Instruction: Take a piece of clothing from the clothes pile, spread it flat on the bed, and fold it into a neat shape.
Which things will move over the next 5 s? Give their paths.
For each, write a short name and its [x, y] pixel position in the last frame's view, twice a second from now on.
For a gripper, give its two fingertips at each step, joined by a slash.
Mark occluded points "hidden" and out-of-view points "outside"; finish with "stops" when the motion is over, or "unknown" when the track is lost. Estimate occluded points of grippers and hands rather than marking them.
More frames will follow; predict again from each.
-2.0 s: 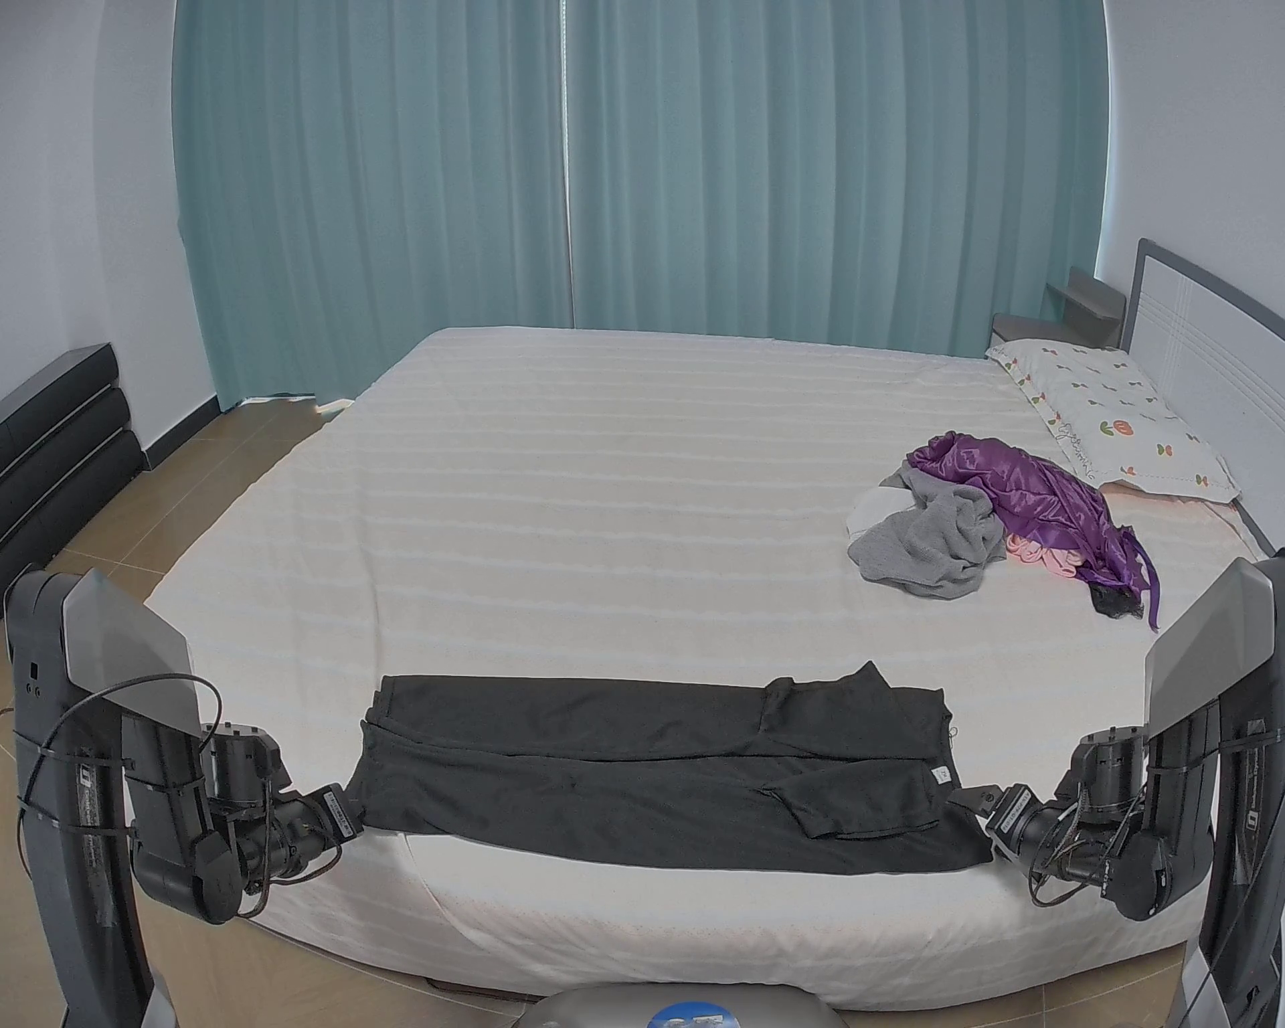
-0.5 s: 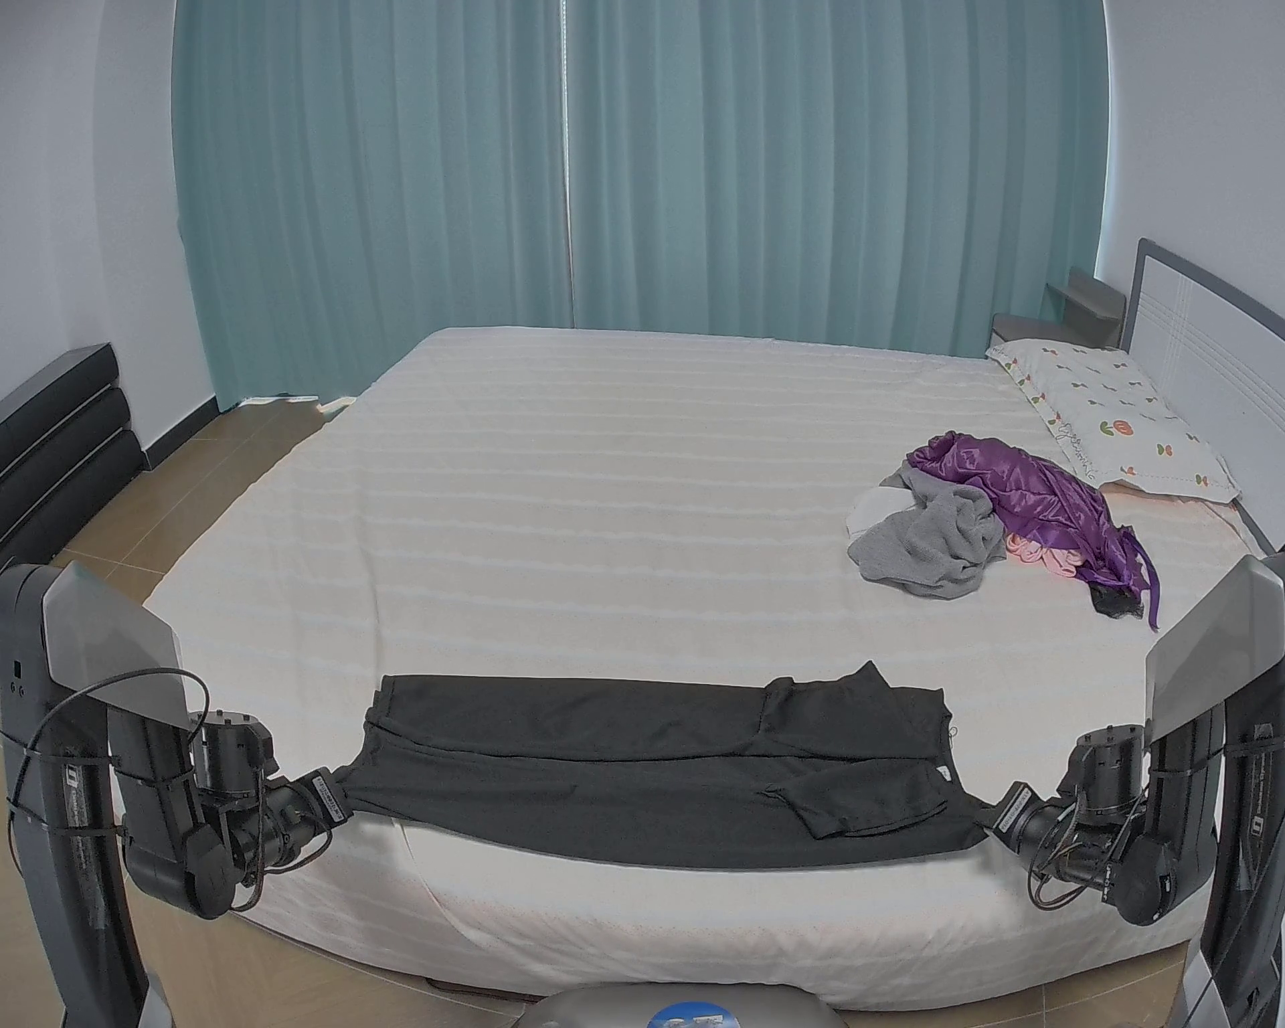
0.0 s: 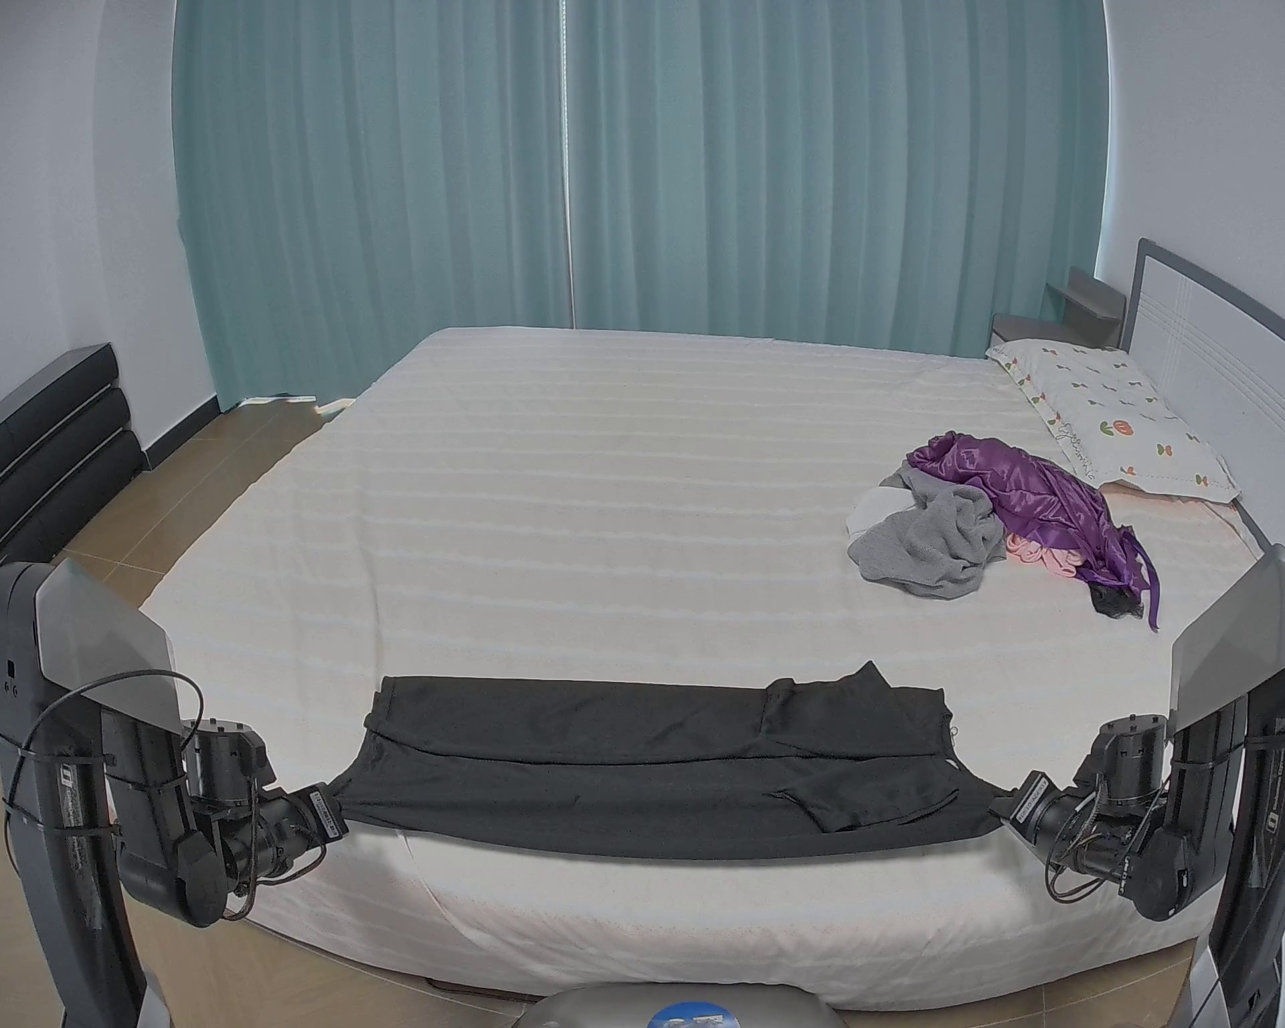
black garment: [665, 769] [667, 779] [667, 779] [667, 787] [667, 803] stops
robot's left gripper: [327, 802]/[331, 801] [316, 823]/[354, 812] [301, 793]/[364, 756] [298, 768]/[356, 725] [312, 742]/[367, 697] [357, 691]/[411, 649] [370, 712]/[429, 683] [384, 686]/[387, 684] [382, 685]/[385, 683] [361, 697]/[407, 664] [354, 693]/[408, 654]
robot's right gripper: [998, 806]/[1001, 809] [971, 816]/[1009, 848] [1001, 757]/[1042, 808] [1008, 737]/[1045, 792] [998, 746]/[1036, 800] [991, 750]/[1029, 806] [982, 757]/[1021, 812] [944, 746]/[988, 795] [881, 717]/[936, 747] [861, 728]/[921, 746] [914, 749]/[917, 750]

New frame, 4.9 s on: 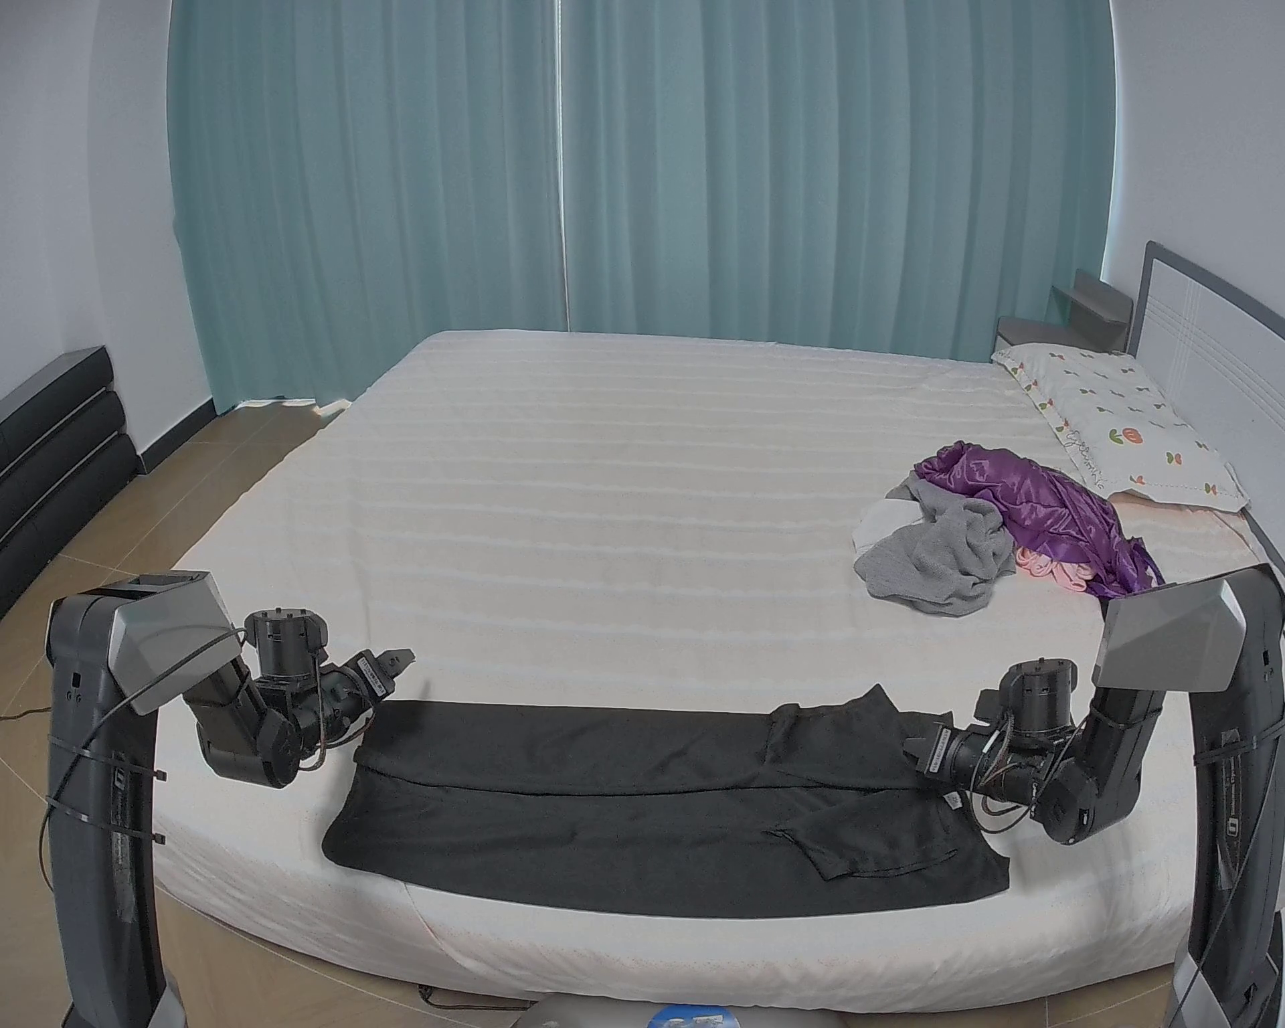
black garment: [667, 809] [667, 809] [667, 809] [667, 803] [667, 778] [667, 773] [667, 773] [667, 773] [667, 772] [665, 757] [652, 746]
robot's left gripper: [354, 692]/[408, 654] [354, 693]/[408, 654] [354, 698]/[408, 659] [346, 706]/[402, 666] [352, 707]/[409, 668] [368, 720]/[431, 692] [371, 735]/[438, 713] [403, 735]/[416, 731] [403, 723]/[409, 721] [403, 714]/[408, 712] [406, 701]/[412, 698]
robot's right gripper: [908, 744]/[913, 746] [929, 754]/[932, 755] [909, 734]/[959, 765] [969, 730]/[1000, 792] [978, 744]/[1005, 810] stops

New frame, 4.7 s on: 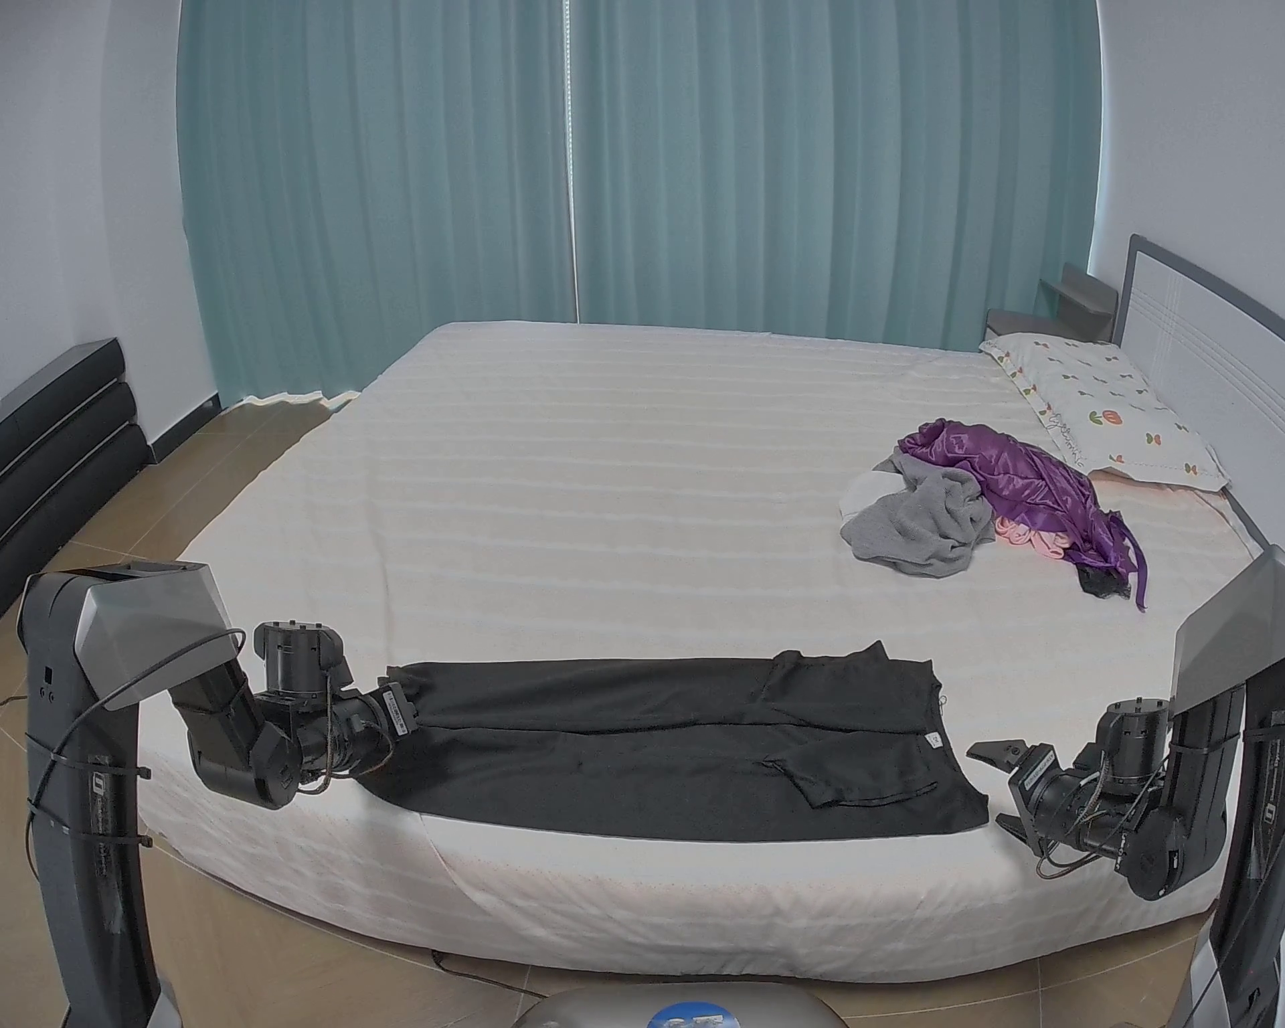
black garment: [665, 747] [643, 745] [616, 743] [571, 746] [526, 749] [497, 757] [475, 763] [478, 763] [482, 743] [486, 733] [538, 734]
robot's left gripper: [404, 709]/[409, 707] [409, 696]/[414, 694] [412, 672]/[418, 670] [437, 659]/[443, 656] [496, 654]/[503, 652] [546, 667]/[553, 664] [525, 714]/[595, 692] [465, 732]/[541, 689] [423, 758]/[483, 699] [422, 740]/[467, 669] [415, 745]/[459, 674]

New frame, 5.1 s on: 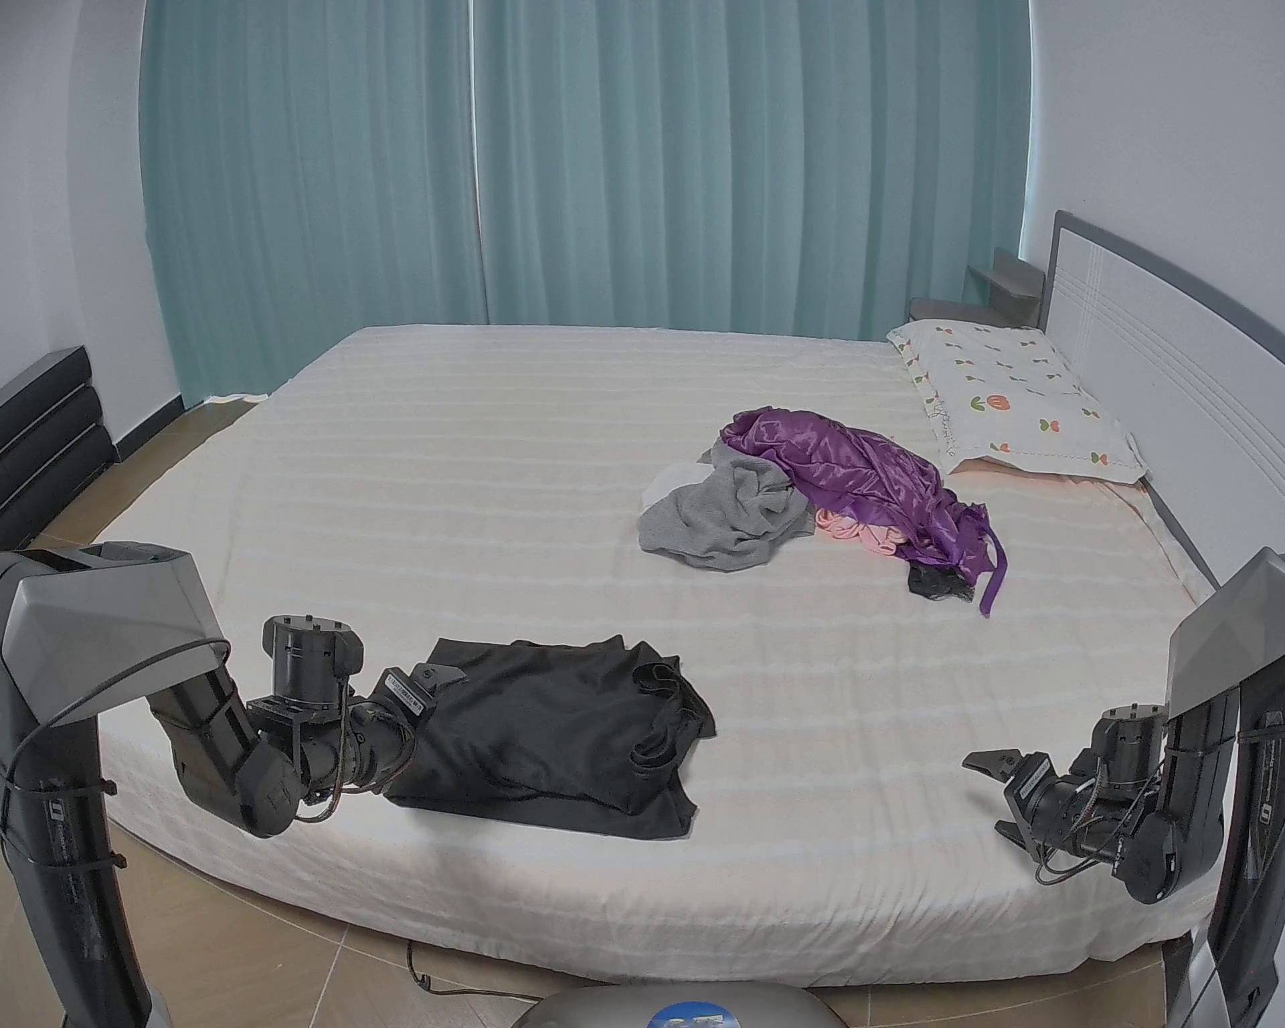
black garment: [548, 735] [612, 739] [676, 742] [689, 743] [689, 743] [690, 744] [691, 751] [693, 775] stops
robot's right gripper: [968, 762]/[999, 824] [958, 771]/[993, 832] [867, 769]/[925, 807] [775, 757]/[850, 781] [786, 763]/[867, 775] [844, 765]/[926, 776] [824, 701]/[894, 734] [783, 680]/[847, 726] [697, 689]/[768, 730] [780, 637]/[844, 681] [801, 666]/[863, 703]

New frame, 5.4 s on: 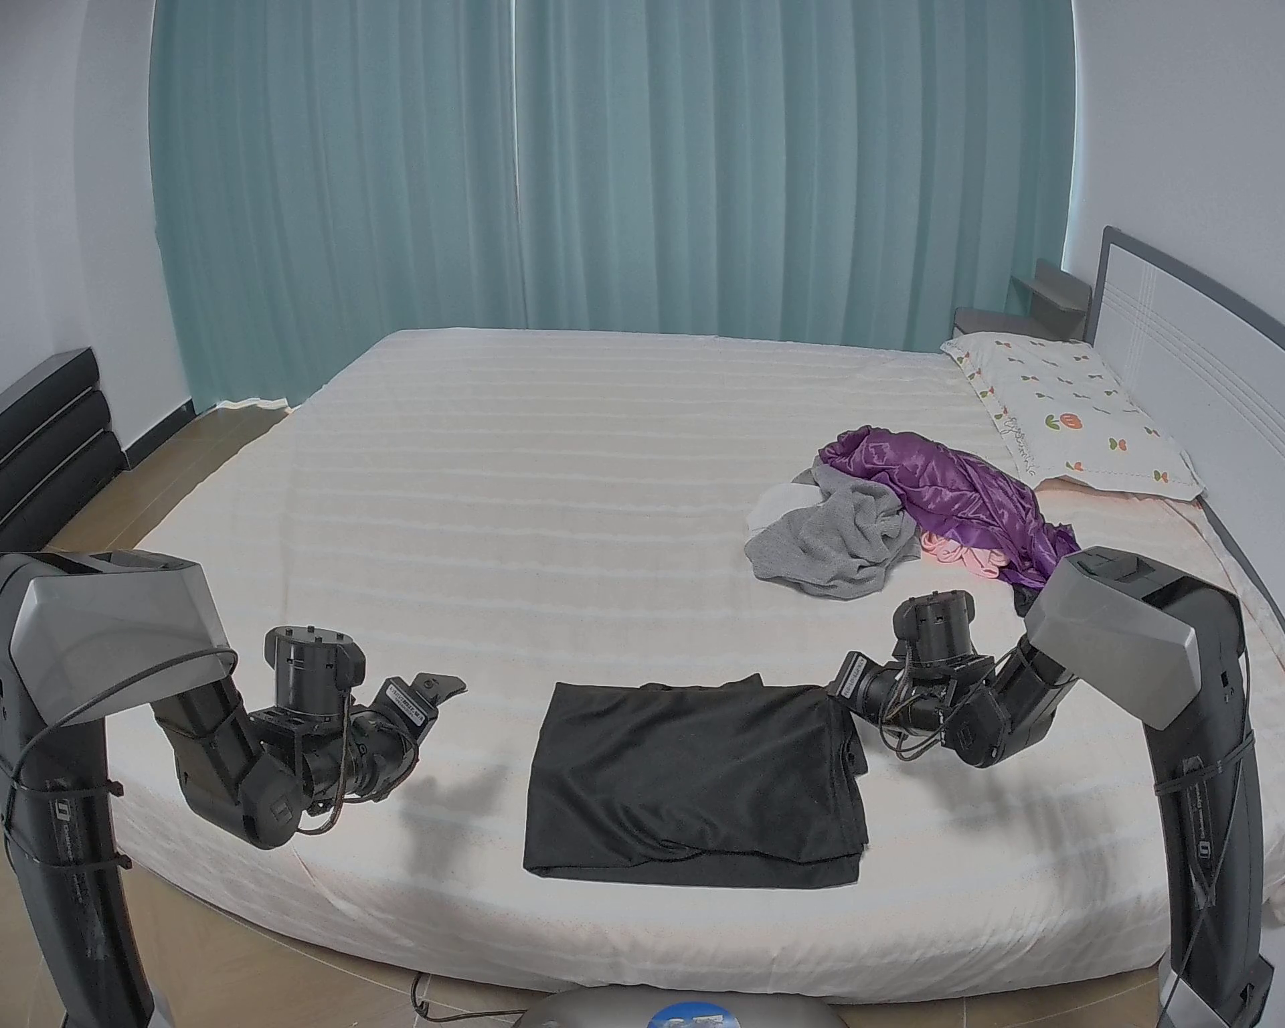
black garment: [695, 783] [697, 783] [698, 776] [697, 761] [697, 753] stops
robot's right gripper: [836, 687]/[840, 690] [852, 679]/[859, 684] [843, 699]/[899, 740] [832, 775]/[893, 799] [822, 773]/[883, 795] [827, 780]/[870, 794] [863, 795]/[866, 796] [880, 803]/[884, 804] [850, 771]/[913, 786] [824, 675]/[878, 715] [815, 648]/[862, 689]

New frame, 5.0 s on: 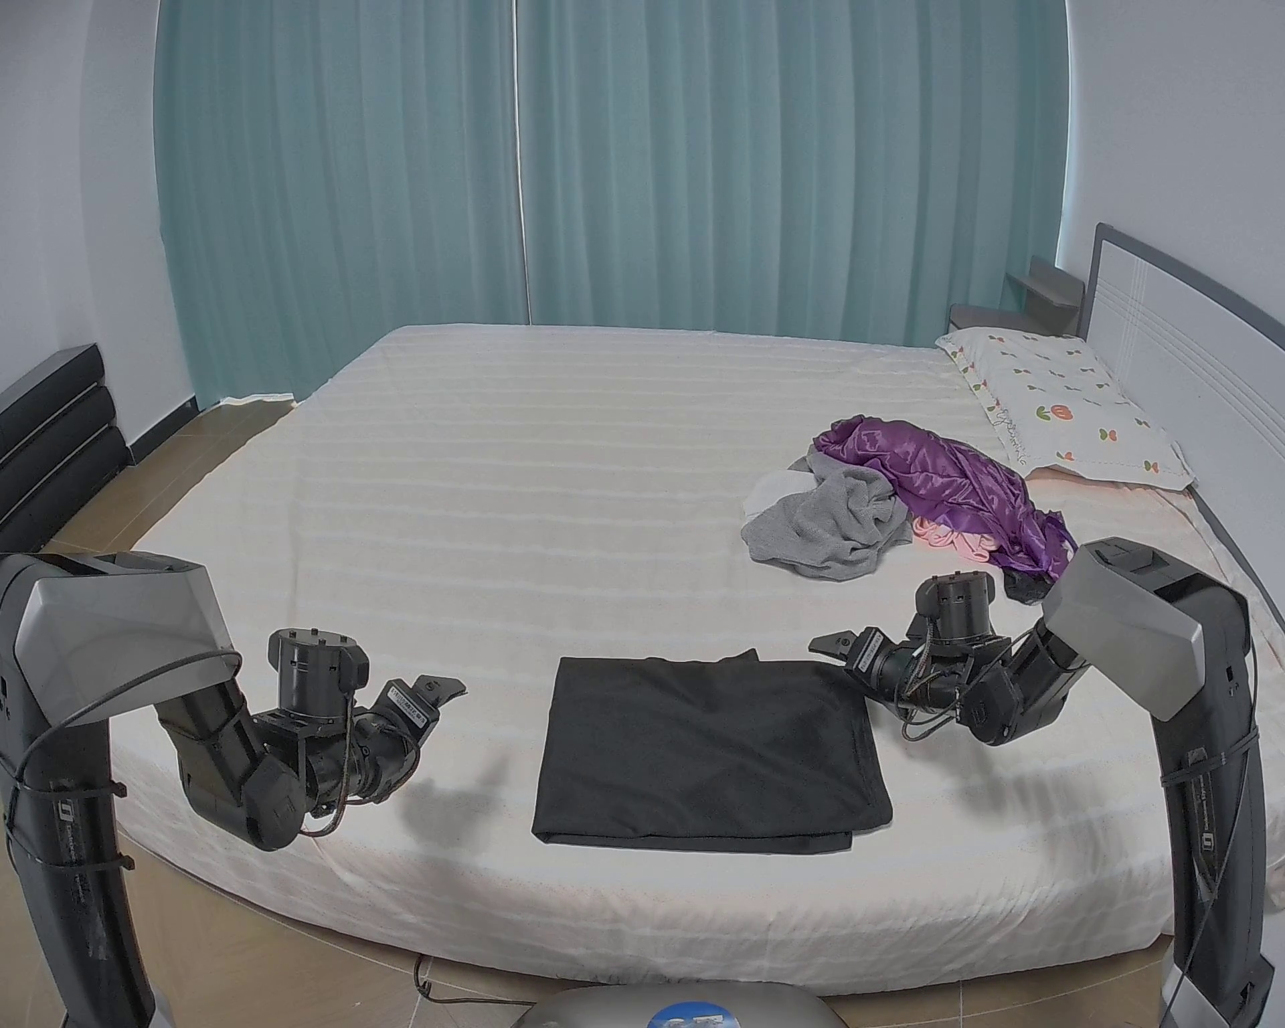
black garment: [707, 755] [707, 755] [709, 753] [709, 753] [709, 753] [709, 753] [697, 754] [640, 760] [627, 766] stops
robot's left gripper: [414, 755]/[460, 686] [414, 755]/[460, 686] [414, 755]/[460, 686] [414, 755]/[460, 686] [414, 754]/[460, 685] [416, 746]/[461, 677] [420, 744]/[465, 675] [434, 743]/[494, 689] [457, 688]/[521, 644] [465, 689]/[528, 647] [482, 664]/[486, 661]
robot's right gripper: [815, 648]/[862, 689] [845, 665]/[848, 668] [857, 661]/[860, 663] [854, 654]/[870, 670] [856, 639]/[898, 695] [901, 655]/[937, 718] [907, 664]/[943, 727] [904, 670]/[940, 731] [902, 672]/[939, 733] [874, 672]/[919, 727] [818, 653]/[871, 701]

